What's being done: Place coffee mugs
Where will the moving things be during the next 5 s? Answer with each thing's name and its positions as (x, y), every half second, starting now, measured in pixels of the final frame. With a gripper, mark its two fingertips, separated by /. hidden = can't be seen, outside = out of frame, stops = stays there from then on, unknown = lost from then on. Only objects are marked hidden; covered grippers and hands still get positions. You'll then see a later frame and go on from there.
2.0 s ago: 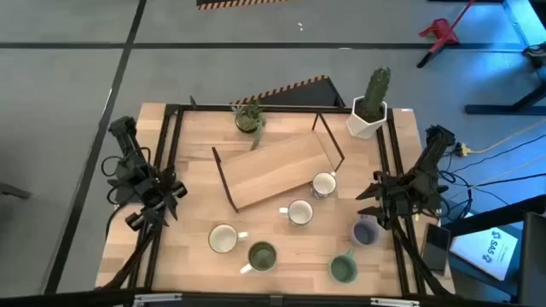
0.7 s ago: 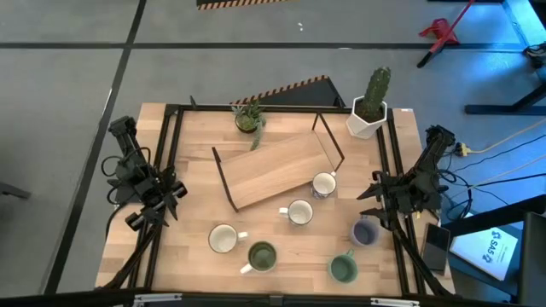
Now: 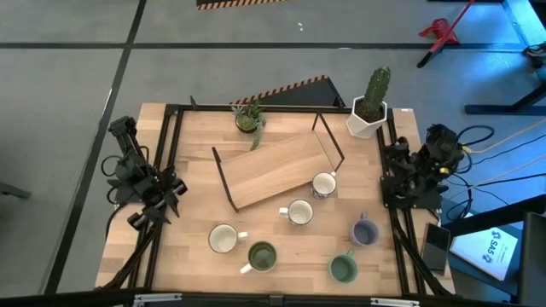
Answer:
robot's left gripper: (180, 216)/(173, 222) (168, 176)/(161, 181) (160, 162)/(152, 167) (170, 139)/(166, 143) (156, 138)/(147, 143) (170, 151)/(165, 155) (177, 156)/(173, 161) stops
robot's right gripper: (385, 160)/(381, 148) (376, 166)/(378, 151) (359, 176)/(364, 162) (356, 177)/(362, 162) (372, 192)/(373, 168) (328, 197)/(326, 182) (307, 233)/(299, 222) (302, 229)/(295, 218) (300, 222)/(299, 220) (303, 222)/(303, 222) (296, 167)/(296, 167)

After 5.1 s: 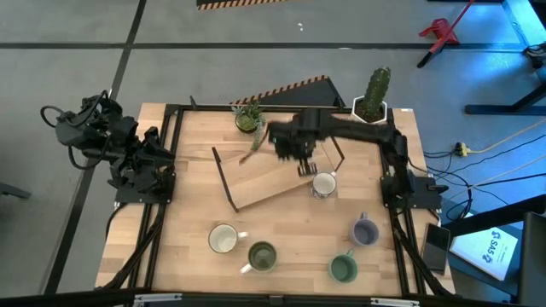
white mug with green interior: (261, 257) (261, 257) (261, 257) (261, 257) (261, 257) (261, 257) (261, 257) (261, 257) (262, 257) (272, 255) (277, 240)
robot's right gripper: (299, 154)/(299, 154) (303, 150)/(303, 150) (305, 147)/(305, 147) (304, 146)/(304, 140) (298, 146)/(298, 136) (270, 219)/(266, 207) (265, 247)/(263, 236) (267, 248)/(266, 236) (268, 253)/(267, 241) (276, 245)/(276, 244) (280, 222)/(280, 222)

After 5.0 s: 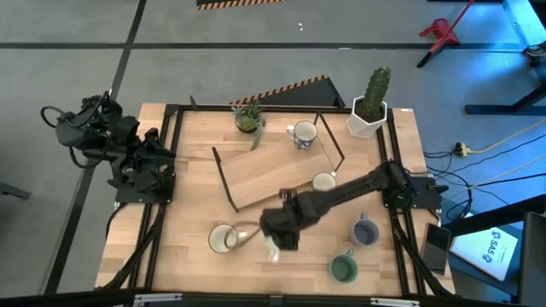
white mug with green interior: (277, 240) (277, 187) (278, 163) (274, 160) (271, 159) (270, 159) (270, 159) (271, 158) (273, 154) (276, 151) (276, 150)
robot's right gripper: (280, 222)/(280, 222) (283, 165)/(283, 164) (280, 154)/(280, 154) (280, 149)/(280, 149) (277, 148)/(280, 141) (259, 167)/(255, 159) (257, 183)/(253, 177) (258, 169)/(255, 165) (258, 156)/(256, 151) (259, 150)/(258, 146) (265, 157)/(265, 152)

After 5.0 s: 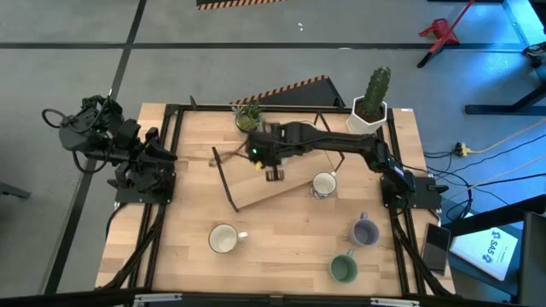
teal green mug: (343, 268) (343, 268) (343, 268) (343, 268) (335, 263) (321, 254) hidden hidden hidden hidden (258, 180)
robot's right gripper: (265, 157)/(265, 152) (294, 226)/(294, 219) (316, 270)/(316, 256) (334, 292)/(338, 279) (331, 283)/(335, 272) (315, 266)/(315, 266) (280, 212)/(280, 212) (269, 190)/(269, 190) (266, 191)/(266, 190) (257, 193)/(257, 187) (270, 187)/(270, 184)

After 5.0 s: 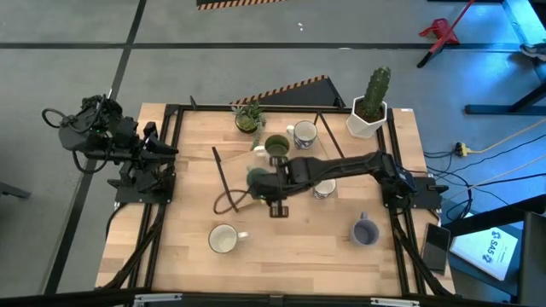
teal green mug: (258, 180) (258, 180) (251, 174) (249, 172) (246, 171) (239, 168) (233, 165) stops
purple mug: (364, 231) (364, 231) (364, 231) (364, 231) (364, 231) (364, 231) (364, 231) (364, 231) (364, 231) (364, 231) (353, 235)
robot's right gripper: (270, 187)/(270, 184) (264, 193)/(264, 192) (244, 181)/(244, 181) (255, 186)/(255, 186) (263, 177)/(263, 177) (248, 169)/(248, 169) (287, 181)/(287, 181) (323, 220)/(327, 211) (349, 246)/(356, 236) (351, 249)/(357, 241) (353, 251)/(353, 251)

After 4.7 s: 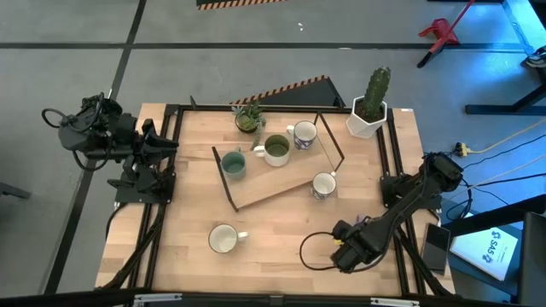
purple mug: (363, 232) (346, 236) (292, 178) hidden (314, 165) (317, 165) (315, 161) stops
robot's right gripper: (352, 250)/(355, 246) (341, 254)/(341, 253) (297, 188)/(297, 188) (307, 168)/(307, 168) (307, 169)/(307, 169) (309, 173)/(309, 173) (309, 170)/(309, 170) (308, 171)/(309, 170) (306, 178)/(310, 170) (299, 169)/(303, 160) (309, 211)/(313, 201)

